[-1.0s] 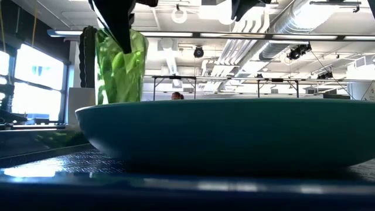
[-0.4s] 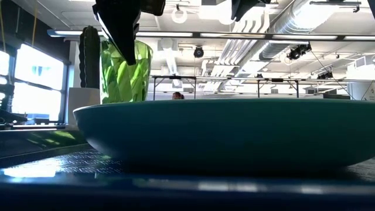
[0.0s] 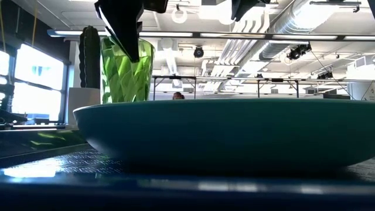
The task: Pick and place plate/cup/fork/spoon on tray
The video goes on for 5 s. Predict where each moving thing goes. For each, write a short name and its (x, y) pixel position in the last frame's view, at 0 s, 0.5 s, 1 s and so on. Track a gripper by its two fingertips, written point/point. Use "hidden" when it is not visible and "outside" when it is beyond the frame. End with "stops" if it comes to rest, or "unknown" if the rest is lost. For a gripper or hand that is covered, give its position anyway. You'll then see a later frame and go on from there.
robot's left gripper: (136, 61)/(136, 59) (133, 62)/(132, 56) (140, 55)/(141, 47) (149, 17)/(149, 7) outside outside outside (79, 22)/(75, 15) (79, 22)/(72, 13) (76, 46)/(68, 38) (77, 54)/(69, 47)
robot's right gripper: (233, 21)/(236, 22) (233, 21)/(236, 22) (233, 21)/(236, 22) (233, 21)/(236, 22) (232, 20)/(236, 22) (232, 19)/(236, 21) (221, 10)/(225, 13) outside/(212, 0) outside outside outside

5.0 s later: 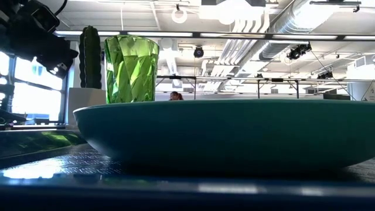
robot's right gripper: outside outside (287, 11)/(289, 16) (295, 37)/(295, 42) (301, 55)/(300, 60) (294, 65)/(292, 70) stops

